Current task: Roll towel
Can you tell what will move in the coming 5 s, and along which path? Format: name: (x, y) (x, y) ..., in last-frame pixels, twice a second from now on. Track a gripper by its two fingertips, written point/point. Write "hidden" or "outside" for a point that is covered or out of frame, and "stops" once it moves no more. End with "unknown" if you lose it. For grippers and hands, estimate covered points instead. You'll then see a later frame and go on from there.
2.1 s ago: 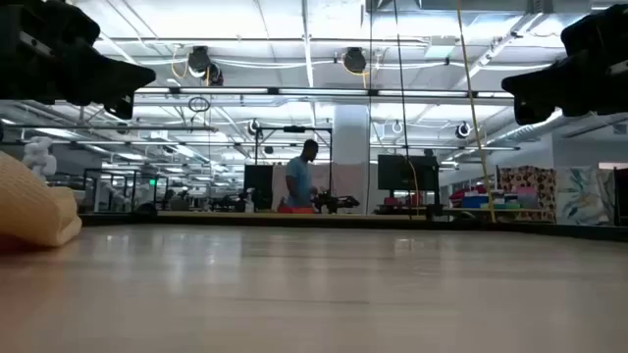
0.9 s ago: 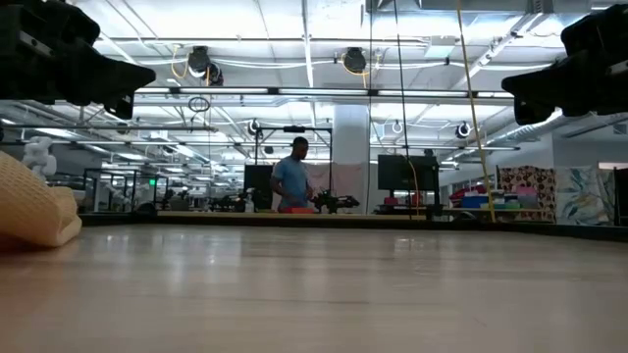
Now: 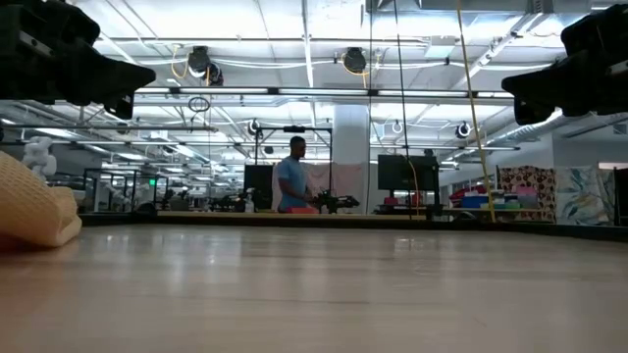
robot's left gripper: (151, 74)/(151, 73) (151, 74)/(151, 73) (151, 74)/(151, 74) (151, 74)/(151, 73) (152, 74)/(151, 74) (155, 73)/(155, 73) outside outside (194, 36)/(192, 34) (150, 52)/(147, 47) (100, 136)/(80, 108)
robot's right gripper: (501, 86)/(501, 86) (501, 86)/(501, 86) (501, 86)/(501, 86) (501, 86)/(501, 86) (501, 86)/(501, 86) (501, 87)/(501, 87) (495, 93)/(495, 93) (494, 93)/(494, 93) (498, 21)/(498, 21) (445, 26)/(445, 26) (428, 80)/(428, 80)

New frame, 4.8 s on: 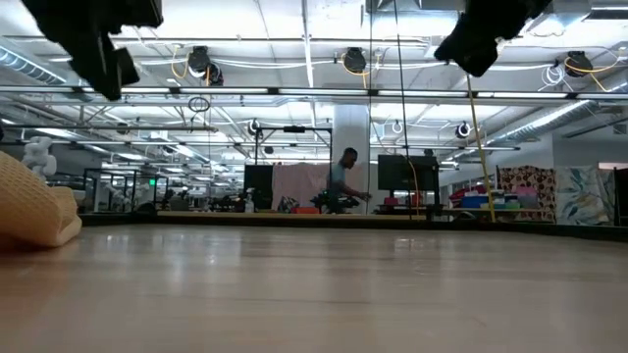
orange waffle-weave towel: (31, 206) (31, 206) (51, 191) (71, 176) (111, 172) (151, 167) (180, 171) (194, 185) (200, 187) (215, 184) (249, 184)
robot's left gripper: (113, 102)/(96, 77) (80, 179)/(61, 163) (48, 204)/(42, 203) (170, 113)/(169, 113) (262, 16)/(262, 16) outside outside outside outside (259, 49)/(250, 39) (182, 144)/(171, 150)
robot's right gripper: (435, 62)/(435, 62) (418, 107)/(418, 107) (395, 136)/(395, 136) (322, 94)/(322, 94) (268, 50)/(269, 58) (288, 109)/(289, 114) outside outside/(313, 1) (316, 3)/(314, 9) (368, 21)/(367, 21) (481, 65)/(480, 65)

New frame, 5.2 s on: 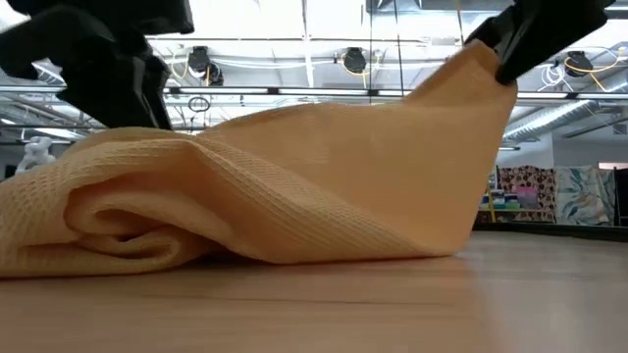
orange waffle-weave towel: (263, 184) (245, 176) (289, 120) (328, 137) (367, 155) (382, 171) (381, 186) (343, 167) (337, 170) (330, 169) (243, 175)
robot's left gripper: (177, 153)/(167, 158) (227, 78)/(227, 78) outside (223, 34)/outside (225, 93)/(219, 99) (239, 151)/(218, 152) (318, 25)/outside (375, 3)/outside (380, 15)/outside outside outside
robot's right gripper: (499, 84)/(499, 84) (465, 88)/(465, 88) outside outside outside (550, 22)/(550, 22) outside (407, 7)/(407, 7) (394, 35)/(394, 35) (404, 22)/(404, 24) (511, 94)/(488, 101)

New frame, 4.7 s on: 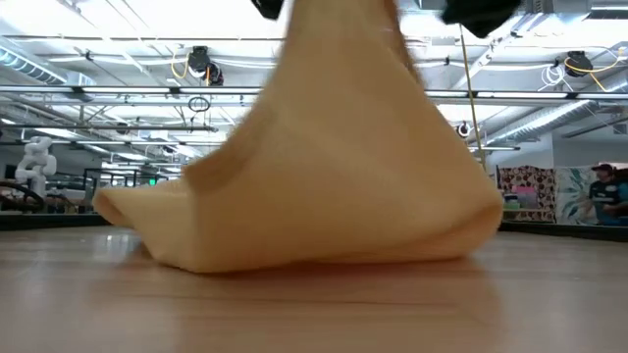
orange waffle-weave towel: (324, 169) (188, 178) (174, 180) (165, 181) (165, 181) (175, 185) (225, 155) (276, 124) (295, 109) (290, 136) (303, 171)
robot's left gripper: outside outside outside outside outside (176, 70)/(176, 70) (275, 4)/(275, 4) outside outside outside outside
robot's right gripper: (471, 1)/(454, 20) (518, 143)/(493, 139) (436, 198)/(426, 188) (413, 198)/(403, 200) (419, 228)/(409, 233) (435, 206)/(434, 207) (401, 55)/(401, 55) outside outside outside (537, 77)/(535, 80)

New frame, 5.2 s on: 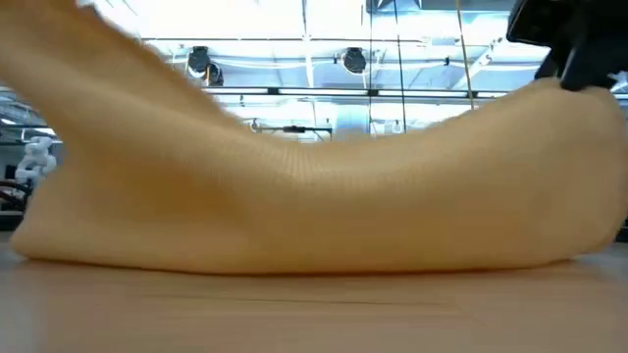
orange waffle-weave towel: (309, 184) (285, 240) (285, 240) (285, 240) (285, 240) (285, 240) (284, 239) (283, 234) (282, 228) stops
robot's left gripper: outside outside (217, 101)/(223, 90) (222, 140)/(240, 125) (190, 148)/(210, 135) (232, 180)/(252, 171) (242, 203)/(260, 200) (276, 137)/(276, 137) (285, 85)/(285, 84) (281, 75)/(281, 75) (277, 80)/(277, 80)
robot's right gripper: (565, 90)/(555, 103) (445, 81)/(449, 106) (377, 142)/(389, 148) (347, 122)/(356, 139) (339, 76)/(354, 98) (409, 87)/(422, 99) (398, 89)/(407, 101) (347, 123)/(357, 137) (330, 200)/(344, 214) (330, 214)/(338, 222) (333, 211)/(333, 211)

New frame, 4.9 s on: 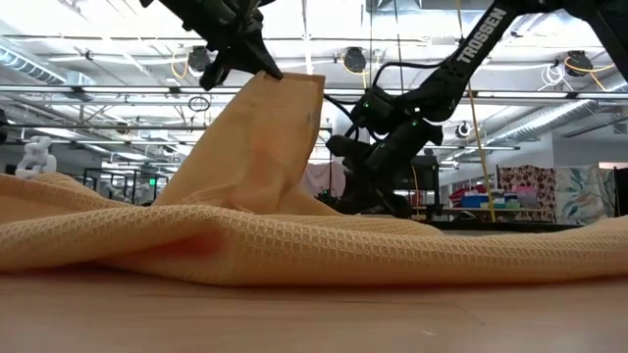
orange waffle-weave towel: (281, 224) (281, 224) (281, 224) (295, 221) (306, 222) (300, 230) stops
robot's left gripper: (279, 78)/(280, 77) (275, 81)/(276, 81) (274, 83)/(275, 82) (222, 98)/(223, 98) (223, 131)/(224, 131) (229, 152)/(235, 152) (230, 132)/(247, 120) (221, 128)/(236, 108) (216, 185)/(235, 167) (235, 213)/(262, 190) (237, 198)/(238, 197)
robot's right gripper: (333, 218)/(334, 218) (325, 212)/(335, 222) (331, 225)/(334, 227) (400, 175)/(400, 175) (435, 166)/(436, 166) (445, 174)/(452, 177) (440, 155)/(452, 165) (453, 129)/(464, 143) (486, 142)/(503, 158) (452, 107)/(476, 131) (443, 120)/(465, 140)

